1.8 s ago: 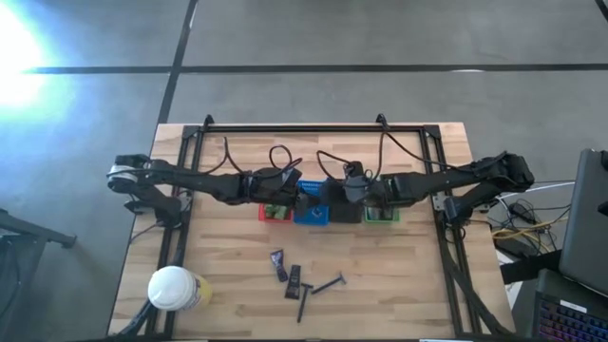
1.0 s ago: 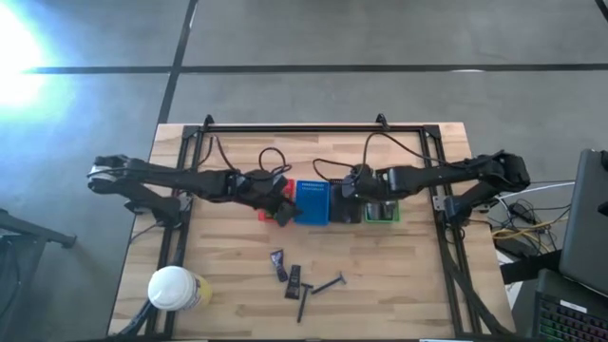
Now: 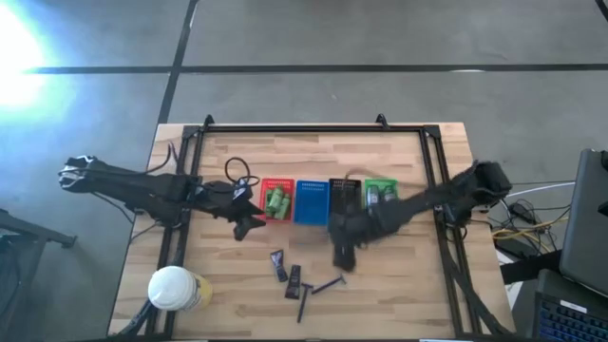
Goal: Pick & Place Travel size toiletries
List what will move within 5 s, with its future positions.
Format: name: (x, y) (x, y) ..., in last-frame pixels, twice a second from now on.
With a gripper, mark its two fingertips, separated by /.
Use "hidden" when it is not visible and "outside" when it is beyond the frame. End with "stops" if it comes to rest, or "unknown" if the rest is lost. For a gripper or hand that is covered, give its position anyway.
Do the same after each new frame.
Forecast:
dark blue razor: (329, 284) hidden hidden hidden hidden hidden hidden (345, 206) (345, 206) hidden hidden
dark blue razor: (303, 301) (303, 301) (305, 298) (307, 293) (308, 291) (308, 291) (308, 291) (308, 291) (308, 291) (319, 266) (337, 223)
robot's left gripper: (262, 212)/(266, 222) (258, 216)/(261, 226) (256, 221)/(258, 231) (253, 222)/(255, 232) (255, 221)/(256, 230) (255, 220)/(256, 230) (254, 221)/(256, 231) (247, 221)/(247, 233) (245, 220)/(244, 233) (243, 219)/(243, 232) (249, 205)/(251, 217)
robot's right gripper: (333, 249)/(337, 236) (329, 293)/(326, 280) (331, 287)/(330, 282) (338, 279)/(338, 279) (349, 204)/(349, 204) (346, 197)/(348, 198) (327, 208)/(339, 206) (305, 279)/(317, 276) (304, 286)/(313, 285) (317, 280)/(318, 280) (337, 219)/(337, 219)

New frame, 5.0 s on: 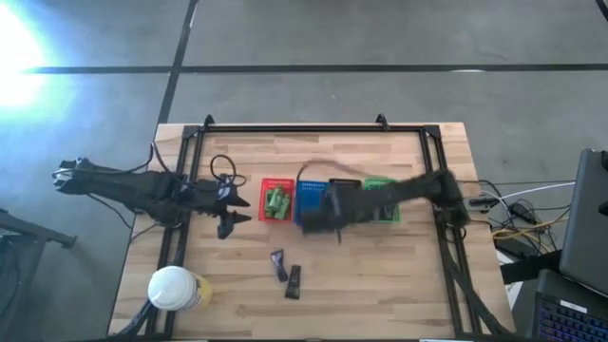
dark blue razor: (337, 223) (339, 215) (340, 207) (341, 202) hidden (341, 202) stops
robot's left gripper: (249, 205)/(251, 217) (245, 202)/(249, 213) (252, 200)/(256, 209) (253, 205)/(254, 215) (260, 234)/(252, 246) (276, 260)/(265, 270) (290, 269)/(279, 278) (288, 272)/(281, 280) (297, 242)/(295, 248) (310, 182)/(314, 183) (306, 190)/(315, 192)
robot's right gripper: (337, 219)/(337, 219) (344, 192)/(345, 192) (344, 196)/(347, 195) (329, 197)/(340, 193) (340, 244)/(353, 236) (353, 252)/(367, 241) (357, 243)/(369, 233) (367, 233)/(378, 225) (370, 227)/(382, 220) (374, 212)/(387, 208) (377, 211)/(390, 207)

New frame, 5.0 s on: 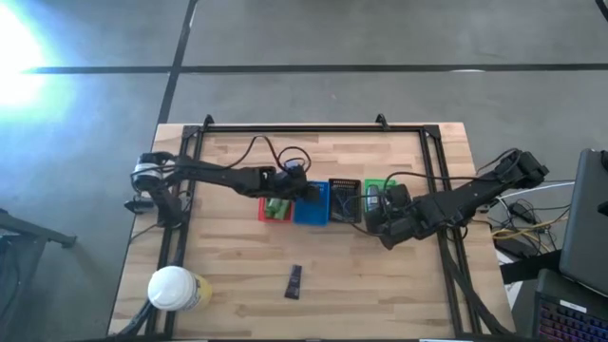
black tube: (294, 282) (294, 282) (294, 282) (294, 282) (293, 282) (292, 283) (298, 264) (308, 222) (310, 199) (310, 203) (310, 207)
robot's left gripper: (306, 190)/(315, 192) (299, 207)/(307, 214) (291, 230)/(302, 239) (288, 246)/(300, 256) (290, 261)/(304, 268) (294, 269)/(307, 275) (295, 262)/(302, 266) (307, 197)/(314, 200) (304, 187)/(313, 190) (314, 196)/(323, 206) (299, 187)/(304, 201)
robot's right gripper: (377, 211)/(390, 207) (376, 212)/(390, 207) (376, 217)/(393, 212) (376, 220)/(394, 216) (377, 224)/(395, 214) (378, 224)/(393, 213) (380, 223)/(393, 213) (382, 215)/(393, 207) (382, 215)/(394, 206) (381, 217)/(392, 202) (391, 228)/(392, 206)

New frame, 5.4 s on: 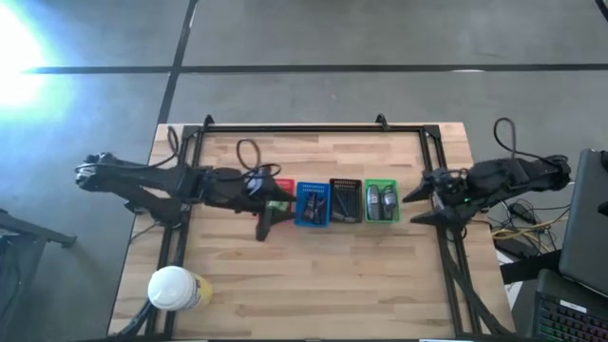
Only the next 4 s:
robot's left gripper: (297, 195)/(299, 210) (248, 187)/(247, 201) (225, 172)/(226, 183) (226, 173)/(228, 184) (226, 181)/(231, 191) (223, 175)/(230, 183) (227, 172)/(234, 179) (238, 177)/(240, 190) unknown
robot's right gripper: (409, 220)/(402, 203) (414, 188)/(411, 175) (410, 211)/(401, 194) (398, 202)/(394, 188) (387, 202)/(385, 190) (384, 206)/(382, 192) stops

